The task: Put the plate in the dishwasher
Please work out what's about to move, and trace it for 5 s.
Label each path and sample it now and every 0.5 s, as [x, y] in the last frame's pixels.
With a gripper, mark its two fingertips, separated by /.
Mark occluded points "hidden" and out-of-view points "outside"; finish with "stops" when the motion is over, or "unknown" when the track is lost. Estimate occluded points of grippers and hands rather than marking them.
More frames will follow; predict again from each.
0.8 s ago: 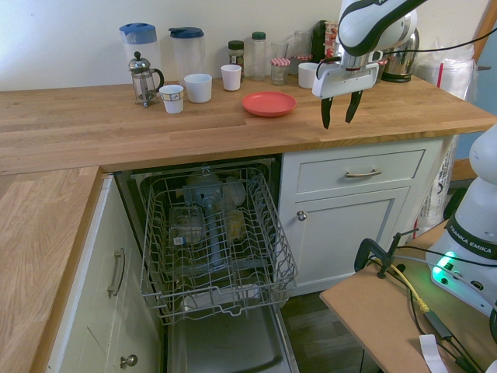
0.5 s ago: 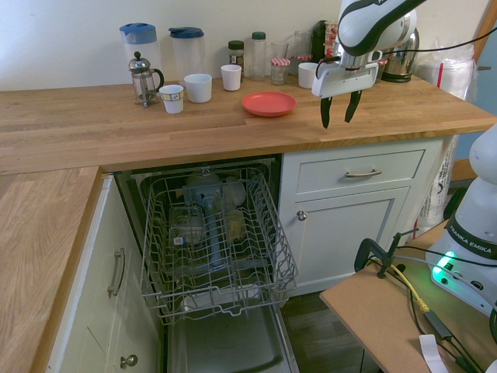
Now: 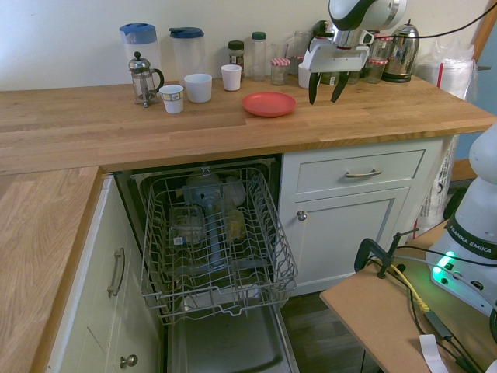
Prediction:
red plate: [269, 103] [269, 103] [269, 103] [269, 103] [269, 103] [268, 104] [265, 104] [262, 99] [262, 80] [248, 90] [235, 108]
black two-finger gripper: [312, 104]/[333, 102] [294, 89]/[313, 92] [286, 91]/[304, 97] [280, 92]/[297, 100] [279, 94]/[295, 100] [279, 97]/[292, 101] [281, 101]/[288, 102] [283, 95]/[285, 95] [283, 73]/[284, 73] [266, 72]/[268, 71] [248, 81]/[249, 79]

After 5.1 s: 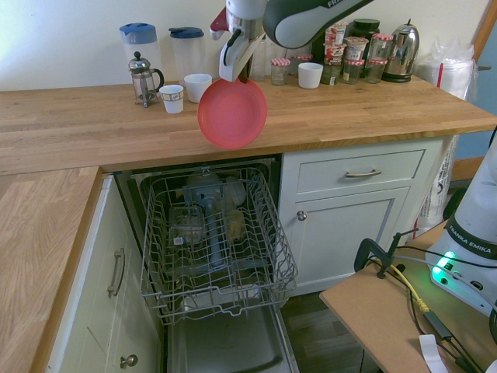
red plate: [232, 113] [233, 132] [218, 159] [210, 189] hidden hidden [193, 242] [195, 249] stops
black two-finger gripper: [243, 83]/[245, 81] [240, 101]/[241, 99] [214, 135]/[215, 132] [195, 183]/[196, 180] [181, 221]/[182, 218] [180, 228]/[181, 224] [180, 234]/[180, 231] [181, 245]/[182, 241] [178, 252]/[179, 238] [171, 259]/[173, 233] [152, 248]/[157, 215]

